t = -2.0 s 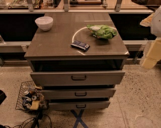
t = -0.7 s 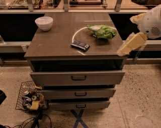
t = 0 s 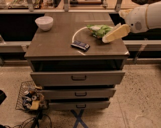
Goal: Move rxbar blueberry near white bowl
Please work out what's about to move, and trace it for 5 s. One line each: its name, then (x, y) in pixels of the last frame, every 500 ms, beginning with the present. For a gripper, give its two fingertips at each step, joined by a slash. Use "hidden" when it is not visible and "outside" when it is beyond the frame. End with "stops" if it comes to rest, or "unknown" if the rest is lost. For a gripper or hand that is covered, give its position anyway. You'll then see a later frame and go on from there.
robot gripper: (103, 40)/(119, 13) (101, 42)/(117, 15) (94, 44)/(109, 20) (86, 47)/(101, 24) (82, 48)/(96, 26) (78, 49)/(91, 28) (76, 50)/(89, 31) (77, 52)/(88, 34) (77, 53)/(88, 34) (76, 53)/(87, 36) (75, 53)/(85, 38)

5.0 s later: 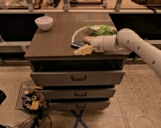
dark blue rxbar blueberry: (80, 46) (80, 46) (79, 46) (79, 46) (79, 46) (79, 44) (79, 40) (77, 17) hidden (69, 0) (65, 3)
robot gripper: (75, 53)/(85, 38) (74, 50)/(82, 39) (75, 47)/(78, 41) (75, 47)/(78, 41) (75, 47)/(78, 41) (75, 46)/(78, 40) (74, 42)/(78, 36) (72, 18)/(75, 13) outside (66, 0)/(69, 0) (60, 3)/(63, 0)

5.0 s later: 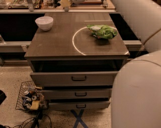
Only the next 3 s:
dark blue rxbar blueberry: (65, 3) (61, 10) (61, 15) (60, 20) (59, 23) (60, 25) (62, 30)
robot gripper: (60, 3)/(63, 0) (56, 11)/(59, 7) (56, 16)/(59, 12) (55, 21)/(58, 17) (55, 24)/(58, 20) (54, 25)/(58, 20) (52, 27)/(61, 19)

